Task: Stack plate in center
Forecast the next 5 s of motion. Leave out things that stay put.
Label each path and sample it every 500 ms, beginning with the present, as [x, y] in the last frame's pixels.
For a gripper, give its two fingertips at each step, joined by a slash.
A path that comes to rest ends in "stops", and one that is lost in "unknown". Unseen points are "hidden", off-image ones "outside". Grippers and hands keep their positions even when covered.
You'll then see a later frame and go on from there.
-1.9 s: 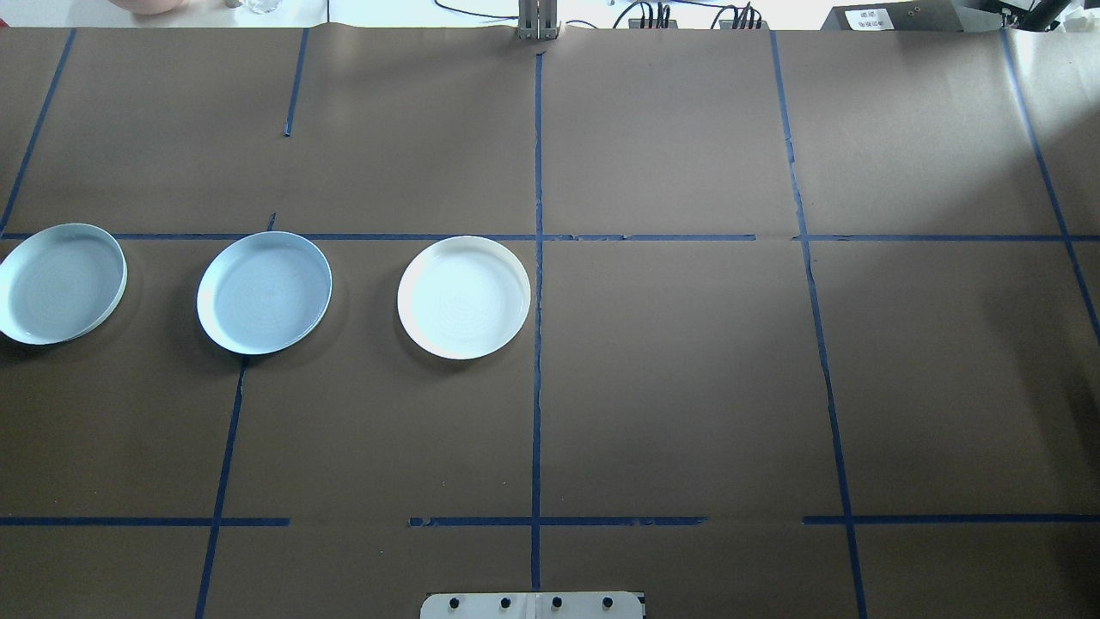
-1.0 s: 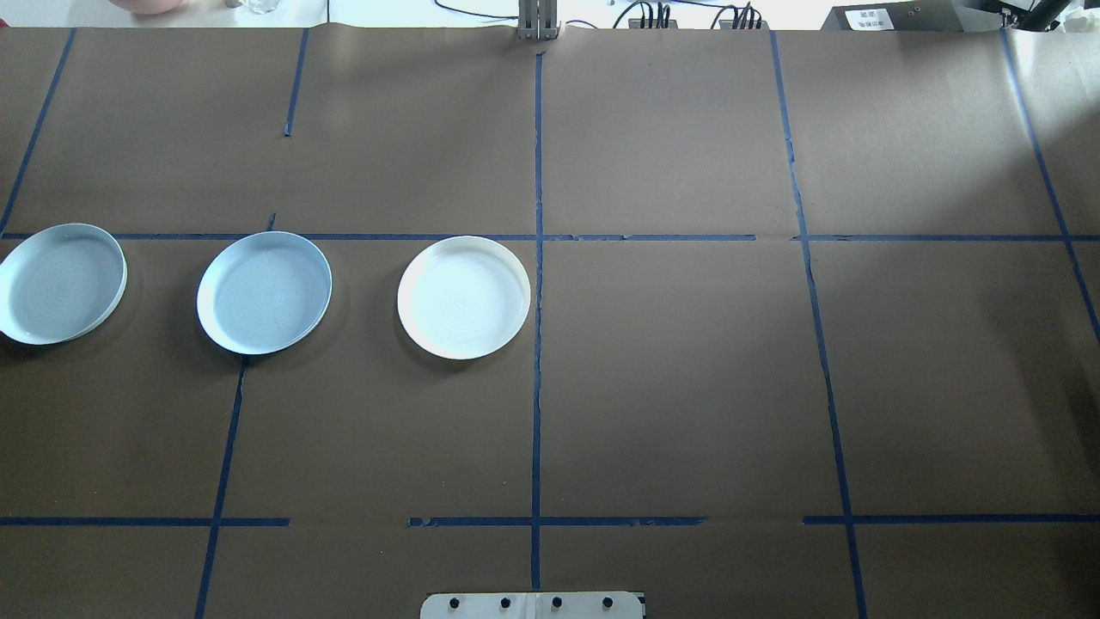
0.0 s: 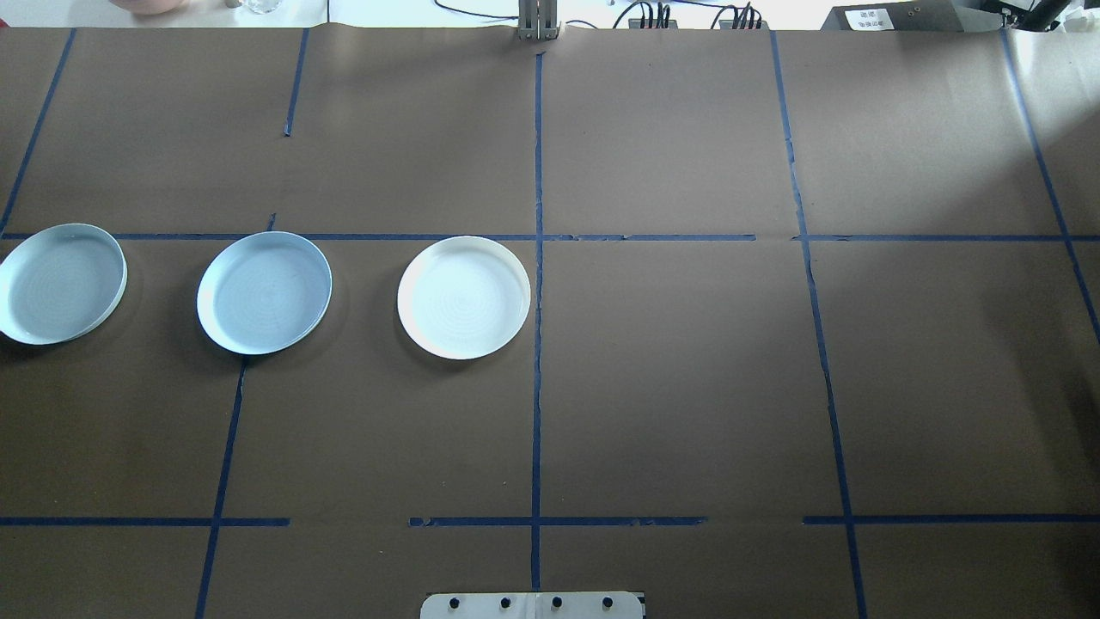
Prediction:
pale blue plate: [60, 284] [60, 284] [60, 284] [60, 284] [61, 282] [66, 276] [64, 262] [116, 250] [204, 263] [249, 282] [263, 292]
robot gripper: outside outside outside outside [18, 281]/[1, 292] [13, 273]/[4, 280] [6, 257]/[2, 262] [56, 249]/[52, 254] [147, 261]/[142, 267] [192, 278]/[187, 283] [207, 285]/[191, 292]

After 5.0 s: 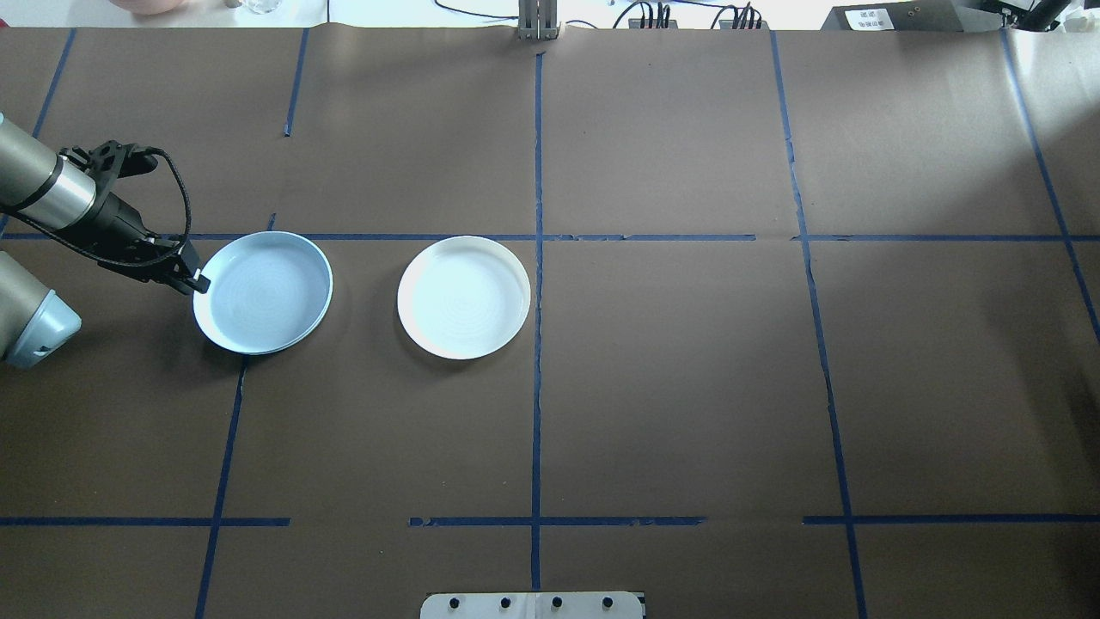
white plate: [464, 297] [464, 297] [464, 297] [464, 297] [464, 297] [464, 297] [469, 300] [446, 266] [339, 254] [285, 261] [261, 267]
robot gripper: [208, 285]/[191, 292] [251, 257]/[199, 270] [345, 252]/[287, 265] [403, 281]/[349, 295] [421, 297]/[370, 309] [423, 303]/[384, 312] [416, 310]/[404, 316] [386, 272]/[381, 277] [278, 258]/[273, 263] [224, 264]/[218, 269] [201, 269]/[194, 274]

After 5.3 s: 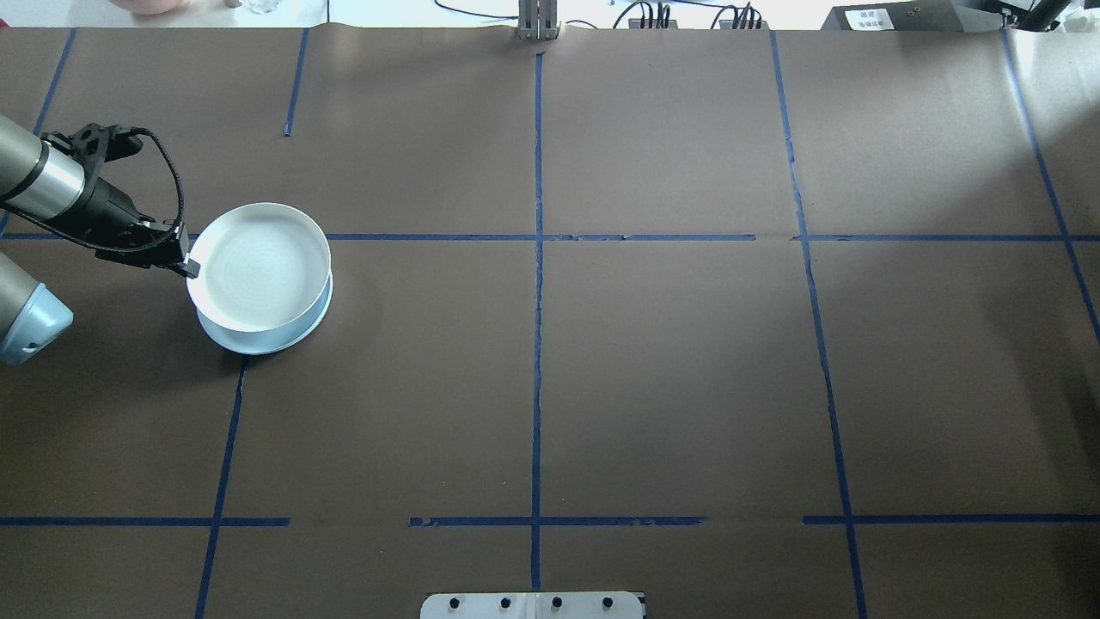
robot gripper: [198, 270]/[192, 275] [196, 272]/[189, 277] [197, 275]/[188, 281] [200, 272]/[161, 281] [100, 247]/[49, 258] outside outside outside outside outside outside

